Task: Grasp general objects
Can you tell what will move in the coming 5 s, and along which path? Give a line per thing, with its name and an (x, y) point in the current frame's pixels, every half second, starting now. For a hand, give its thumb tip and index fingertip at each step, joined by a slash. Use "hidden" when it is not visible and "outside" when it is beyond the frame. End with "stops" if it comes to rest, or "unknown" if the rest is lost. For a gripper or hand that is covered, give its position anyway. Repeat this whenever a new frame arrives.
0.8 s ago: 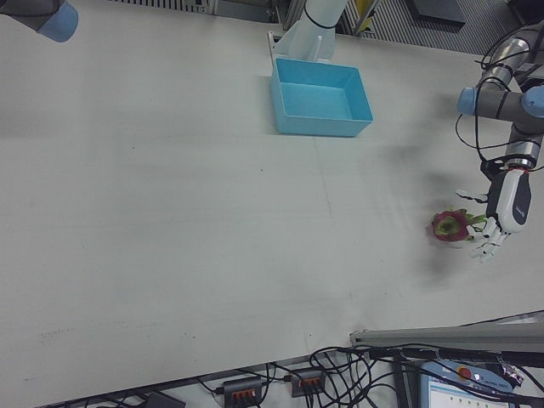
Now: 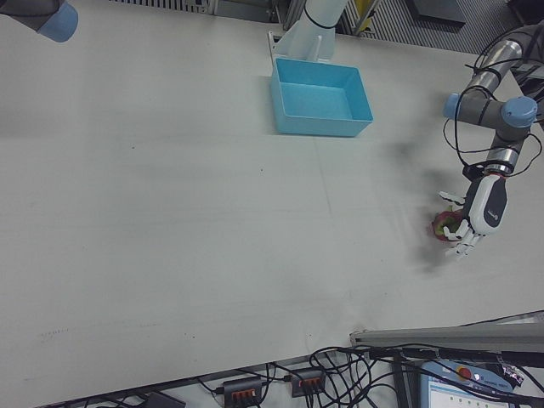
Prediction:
pink dragon fruit: (454, 226) (454, 226) (454, 226) (454, 226) (455, 225) (455, 221) (446, 210) (437, 198) (424, 181) (401, 153) (376, 123)
white five-fingered robot hand: (439, 194)/(445, 228) (438, 196)/(442, 231) (435, 198)/(438, 233) (434, 199)/(436, 233) (440, 200)/(437, 234) (441, 196)/(436, 231) (435, 183)/(431, 215) (428, 170)/(427, 198) (425, 154)/(421, 175) (402, 126)/(394, 142) (377, 96)/(364, 106)

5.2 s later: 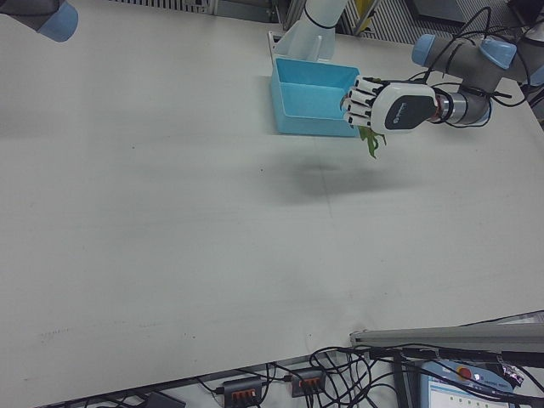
pink dragon fruit: (365, 109) (351, 90) (338, 71) (334, 65) (333, 64) (319, 74) (305, 83) (298, 88) stops
white five-fingered robot hand: (365, 82)/(349, 90) (353, 64)/(337, 69) (341, 46)/(324, 48) (338, 38)/(320, 40) (339, 36)/(322, 38) (345, 48)/(328, 52) (351, 60)/(335, 66) (390, 103)/(380, 113) (460, 173)/(460, 190) (488, 187)/(499, 216) (515, 201)/(537, 242)

